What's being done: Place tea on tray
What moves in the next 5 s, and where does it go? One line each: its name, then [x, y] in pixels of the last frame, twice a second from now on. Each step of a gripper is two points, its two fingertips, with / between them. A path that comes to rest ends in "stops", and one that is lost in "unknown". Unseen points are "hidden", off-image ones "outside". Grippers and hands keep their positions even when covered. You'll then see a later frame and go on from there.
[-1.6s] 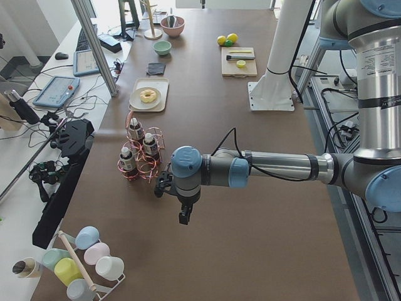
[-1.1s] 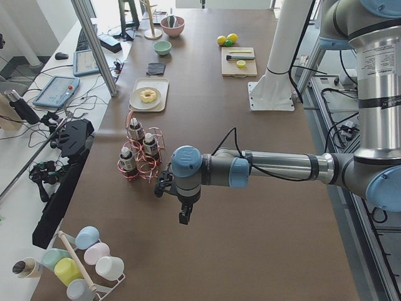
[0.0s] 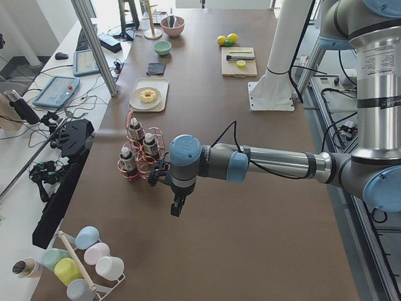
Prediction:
tea bottle with white cap: [151, 149] [151, 149] [151, 149] [151, 149] [151, 149] [151, 149] [151, 149] [151, 149] [151, 149] [151, 148] [150, 140]
robot's left gripper: [178, 212]/[186, 191] [171, 211]/[182, 190] [157, 191]/[169, 172] [155, 163]/[165, 147] [149, 149]/[156, 134] [148, 144]/[153, 131] [148, 143]/[152, 133] [148, 143]/[152, 133] [147, 142]/[151, 134] [148, 140]/[150, 135] [147, 130]/[150, 125]

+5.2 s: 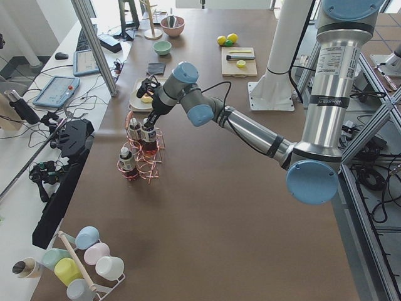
tea bottle with white cap: [149, 137] [156, 124] [163, 110] [174, 99] [188, 88] [196, 82] [198, 81] stops
robot's left gripper: [146, 127]/[149, 122] [145, 113]/[148, 108] [158, 98]/[161, 93] [172, 80]/[176, 76] [187, 72]/[191, 69] [195, 71]/[198, 68] [197, 69]/[200, 67] [196, 70]/[201, 65] [194, 66]/[202, 58] [182, 79]/[190, 67] [169, 121]/[177, 106]

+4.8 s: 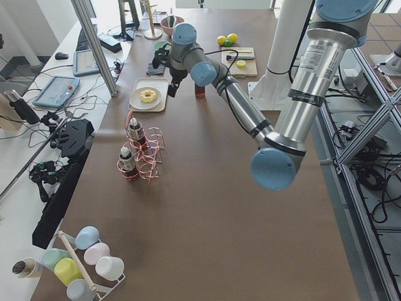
tea bottle with white cap: [199, 83] [199, 83] [199, 83] [199, 83] [199, 83] [199, 83] [199, 83] [199, 83] [199, 83] [197, 81] [189, 76]
robot's left gripper: [174, 93]/[181, 79] [165, 159]/[175, 142] [163, 190]/[176, 172] [164, 193]/[176, 174] [169, 196]/[180, 177] stops
robot's right gripper: [202, 11]/[200, 7] [198, 6]/[195, 2] [189, 15]/[187, 11] [190, 42]/[190, 37] [193, 61]/[194, 54] [194, 72]/[195, 63] [196, 73]/[197, 65] [197, 74]/[199, 66] [199, 74]/[200, 67] [199, 73]/[200, 69] [191, 63]/[191, 60]

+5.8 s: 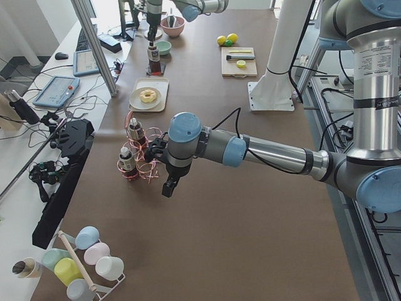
tea bottle with white cap: [154, 60] [153, 64] [151, 68] [151, 71] stops
robot's left gripper: [169, 194]/[180, 175] [169, 192]/[180, 173] [168, 191]/[180, 172] [168, 191]/[180, 172] [168, 191]/[180, 172] [168, 191]/[180, 172] [169, 192]/[180, 173] [173, 198]/[184, 178] [181, 207]/[192, 187] [189, 221]/[198, 200] [197, 234]/[203, 210]
robot's right gripper: [152, 49]/[153, 46] [147, 54]/[148, 51] [148, 59]/[150, 56] [149, 63]/[150, 60] [148, 63]/[150, 60] [146, 59]/[150, 51] [162, 43]/[164, 36] [182, 31]/[181, 24] [196, 16]/[194, 9] [207, 8]/[205, 3] [209, 9]/[208, 4]

